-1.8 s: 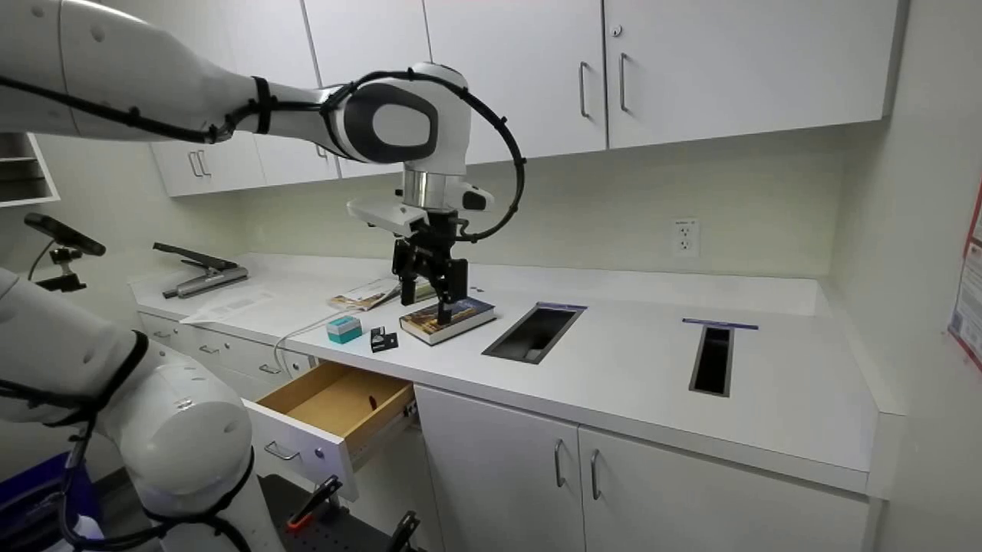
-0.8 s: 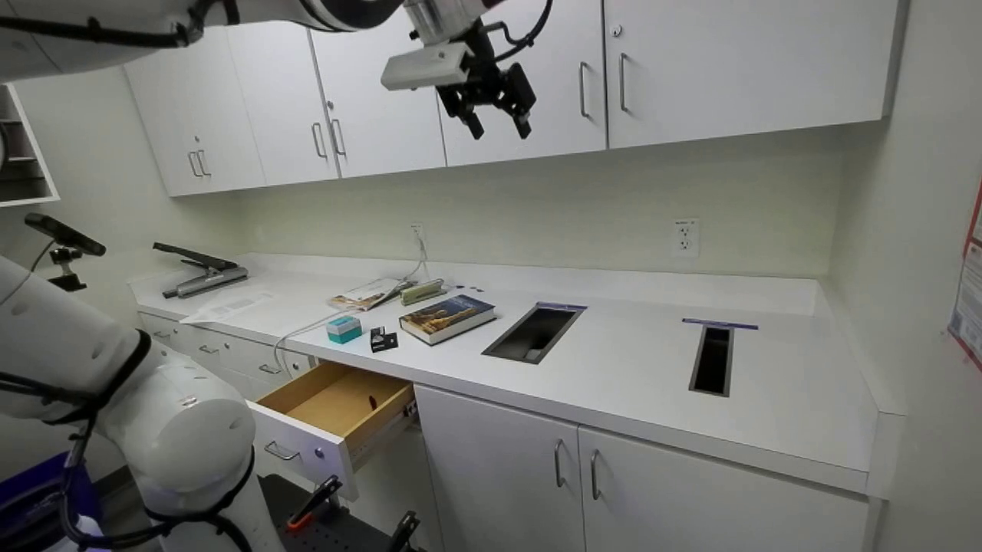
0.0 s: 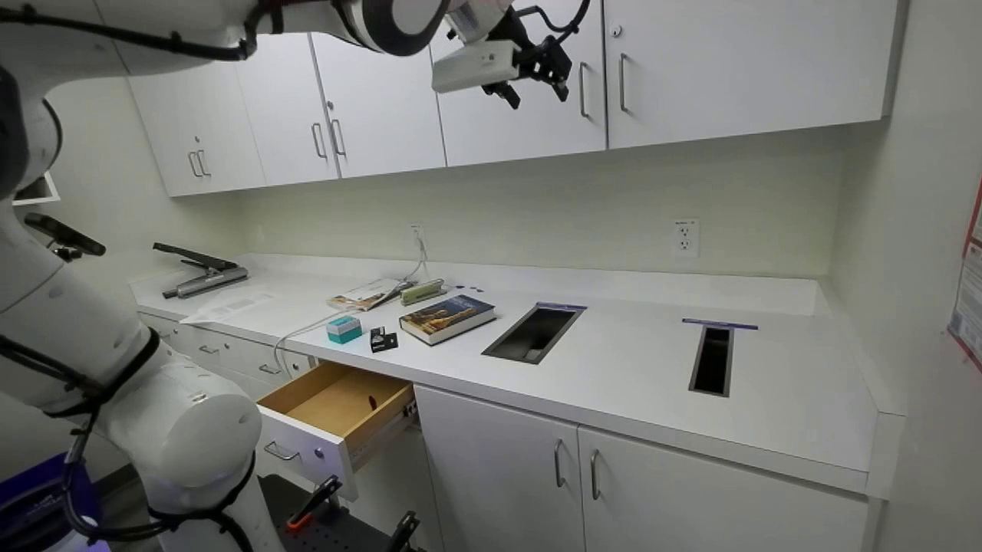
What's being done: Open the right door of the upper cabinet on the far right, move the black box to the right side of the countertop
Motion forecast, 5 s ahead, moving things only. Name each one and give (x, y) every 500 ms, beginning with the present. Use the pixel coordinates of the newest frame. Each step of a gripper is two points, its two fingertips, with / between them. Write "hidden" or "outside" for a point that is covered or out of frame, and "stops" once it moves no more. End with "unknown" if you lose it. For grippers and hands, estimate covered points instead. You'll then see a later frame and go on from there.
gripper: (563, 96)/(519, 105) (588, 57)/(543, 71) (597, 51)/(553, 66) (594, 64)/(550, 74) (614, 65)/(571, 76) (636, 65)/(593, 76) (642, 66)/(600, 78) (633, 73)/(601, 82) (625, 75)/(617, 77) stops

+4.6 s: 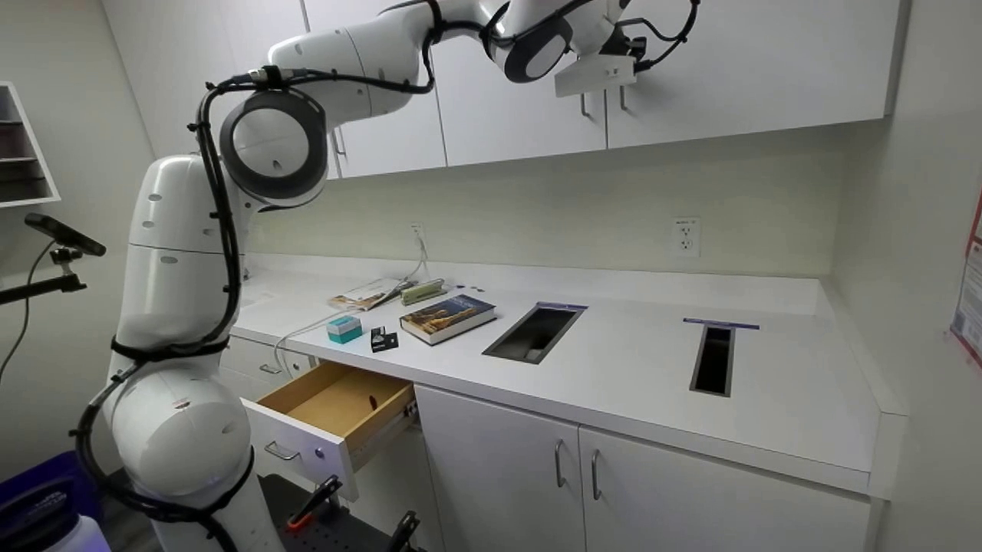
gripper: (626, 75)/(622, 76) (625, 72)/(620, 73) (632, 62)/(626, 63) (675, 36)/(668, 38) (688, 6)/(652, 18) outside outside (500, 35)/(452, 63) (481, 80)/(434, 100) (442, 115)/(397, 129) (386, 183)/(342, 191)

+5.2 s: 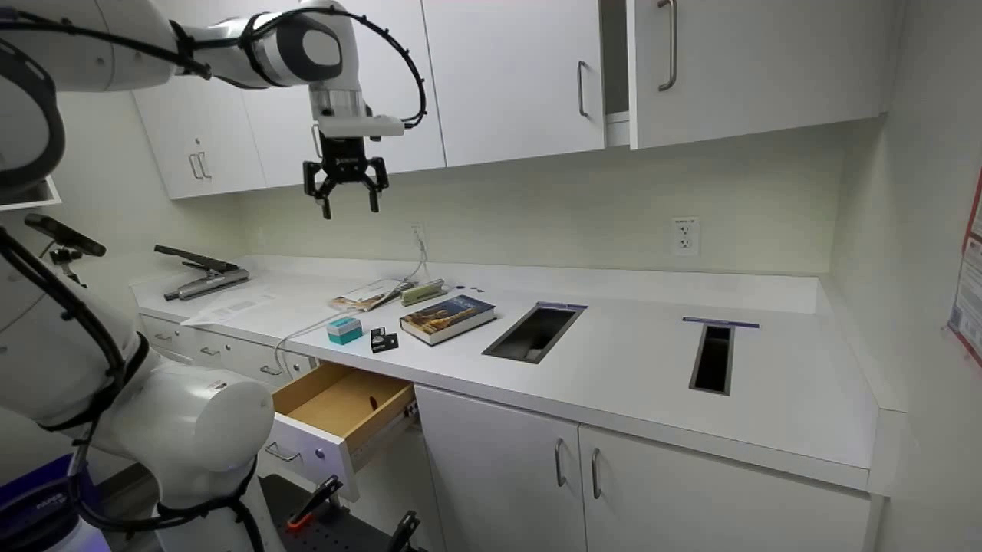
gripper: (373, 212)/(331, 219) (369, 219)/(328, 226) (350, 266)/(309, 274) (356, 302)/(319, 317) (373, 313)/(340, 328) (379, 318)/(348, 331) (381, 320)/(350, 332) (390, 320)/(360, 330) (394, 325)/(365, 335) (391, 336)/(370, 343) (388, 337)/(375, 342)

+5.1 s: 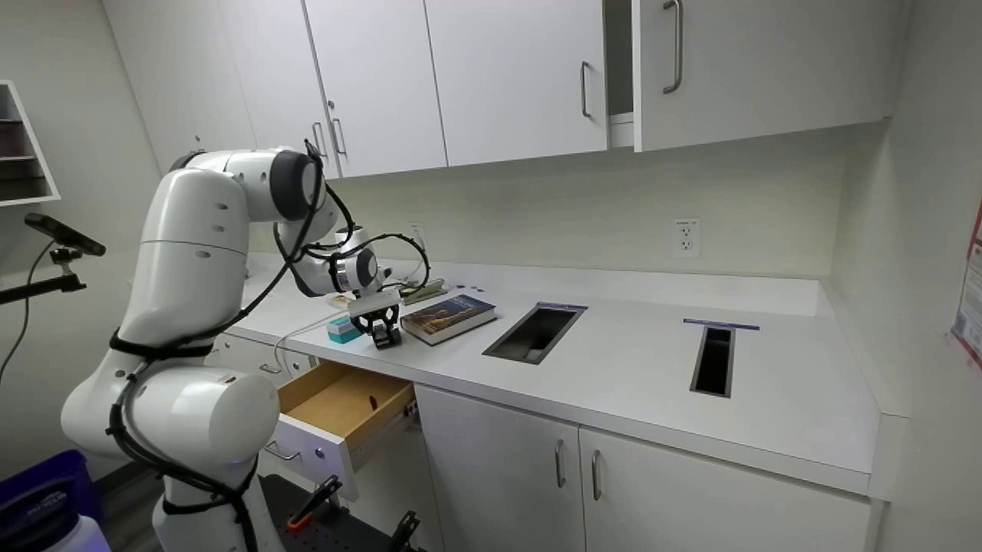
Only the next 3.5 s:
small black box: (387, 337) (400, 318) (433, 302) (452, 304) (486, 303) (556, 314) (589, 334) (595, 353)
gripper: (389, 336)/(376, 340) (403, 316)/(390, 320) (439, 300)/(425, 304) (452, 304)/(438, 307) (489, 298)/(476, 300) (566, 312)/(555, 312) (597, 338)/(589, 334) (601, 333)/(589, 323)

